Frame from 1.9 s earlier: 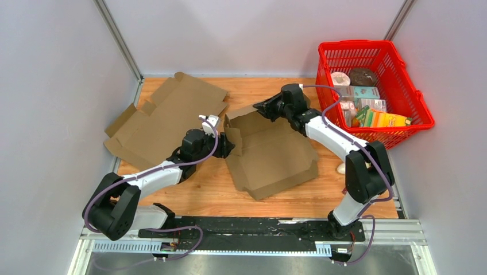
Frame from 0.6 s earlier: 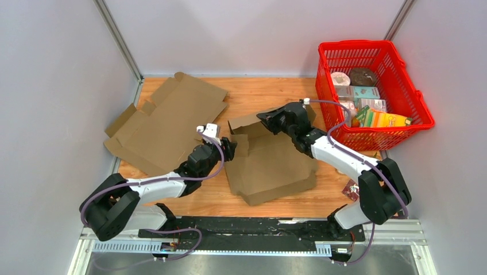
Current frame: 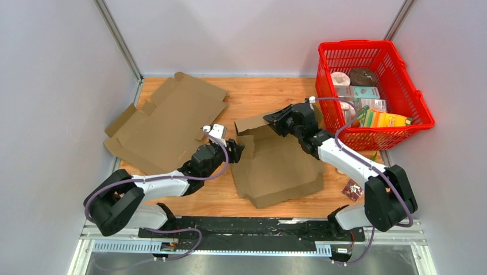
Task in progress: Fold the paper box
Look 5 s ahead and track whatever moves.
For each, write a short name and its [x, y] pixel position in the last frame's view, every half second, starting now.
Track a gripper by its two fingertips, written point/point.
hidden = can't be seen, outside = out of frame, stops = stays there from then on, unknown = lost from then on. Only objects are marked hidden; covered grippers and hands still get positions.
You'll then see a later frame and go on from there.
brown cardboard box: [278, 158] [279, 158] [279, 158] [275, 158] [273, 158] [272, 158] [272, 159] [270, 161] [267, 169] stops
robot's left gripper: [233, 142]/[244, 145] [239, 138]/[247, 140] [233, 142]/[244, 144] [238, 135]/[239, 136] [232, 130]/[232, 130] [229, 133]/[234, 133] [228, 132]/[231, 132] [233, 131]/[233, 131] [234, 135]/[234, 135] stops
robot's right gripper: [265, 117]/[267, 120] [265, 116]/[266, 117] [265, 116]/[266, 117] [263, 114]/[264, 115] [260, 116]/[260, 117] [257, 118]/[257, 120] [257, 120]/[258, 121] [257, 121]/[266, 133] [282, 131]/[304, 132] [291, 129]/[305, 135] [296, 127]/[296, 128]

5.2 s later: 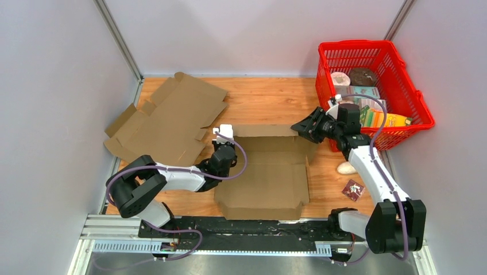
brown cardboard box: [263, 172] [263, 167] [263, 165] [263, 163] stops
robot's right gripper: [293, 126]/[298, 131] [298, 148]/[304, 150] [295, 150]/[296, 150] [297, 148]/[302, 150] [293, 139]/[304, 144] [290, 132]/[299, 135] [275, 139]/[282, 141] [284, 140]/[297, 143] [293, 133]/[309, 135] [291, 126]/[301, 127] [296, 129]/[296, 129]

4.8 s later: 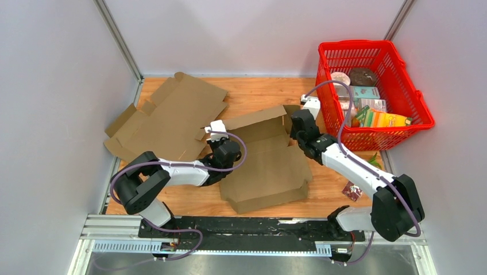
robot's right gripper: [296, 127]/[297, 127] [298, 130]/[299, 130] [299, 124]/[299, 124] [295, 139]/[295, 139] [295, 137]/[309, 138] [301, 126]/[314, 124] [303, 115]/[320, 115] [313, 120]/[316, 120] [293, 136]/[297, 135] [303, 150]/[317, 150] [287, 136]/[300, 133]

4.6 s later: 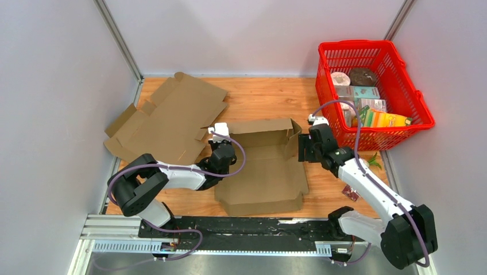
robot's right gripper: [300, 154]/[315, 153] [283, 133]/[294, 129] [282, 127]/[289, 126] [280, 126]/[287, 125] [275, 130]/[284, 127] [279, 127]/[282, 126] [275, 135]/[292, 132] [281, 140]/[301, 141] [275, 147]/[297, 149] [287, 142]/[304, 146] [280, 138]/[303, 137]

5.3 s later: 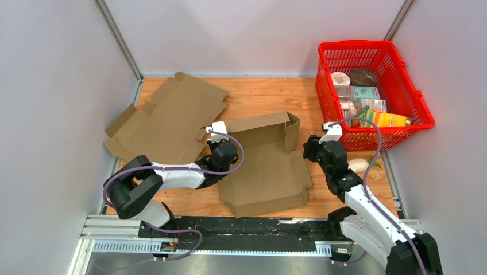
robot's left gripper: [223, 138]/[223, 138] [224, 138]/[224, 138] [224, 138]/[224, 138] [224, 138]/[224, 138] [224, 138]/[224, 138] [224, 138]/[224, 138] [224, 138]/[224, 138] [224, 138]/[224, 138] [220, 137]/[220, 137] [218, 145]/[233, 144] [227, 181]/[234, 188]
robot's right gripper: [303, 144]/[315, 144] [282, 142]/[293, 138] [272, 143]/[285, 137] [290, 143]/[308, 139] [280, 137]/[288, 132] [277, 133]/[291, 127] [280, 130]/[291, 127] [287, 133]/[287, 133] [282, 130]/[289, 130] [284, 155]/[307, 154] [294, 177]/[317, 182]

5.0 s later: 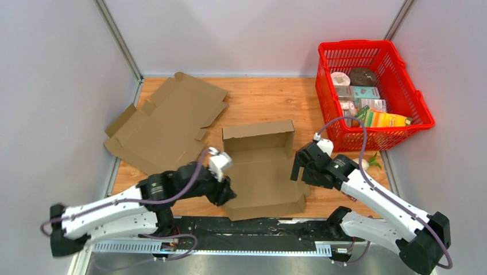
brown cardboard box: [261, 169] [261, 169] [261, 167] [259, 151] [246, 144] [244, 144] [243, 145] [245, 141] [251, 138] stops
robot's left gripper: [230, 187]/[237, 195] [269, 208]/[271, 224] [274, 207]/[274, 207] [279, 167]/[279, 167] [249, 113]/[249, 113] [244, 109]/[244, 109] [240, 109]/[240, 109] [206, 131]/[220, 127] [211, 119]/[222, 123] [219, 106]/[229, 113] [228, 105]/[229, 107]
robot's right gripper: [295, 176]/[319, 182] [328, 146]/[350, 158] [330, 150]/[354, 161] [348, 142]/[374, 149] [287, 157]/[308, 144] [268, 144]/[287, 126] [271, 134]/[279, 126] [282, 130]/[283, 130] [289, 127]/[289, 127] stops

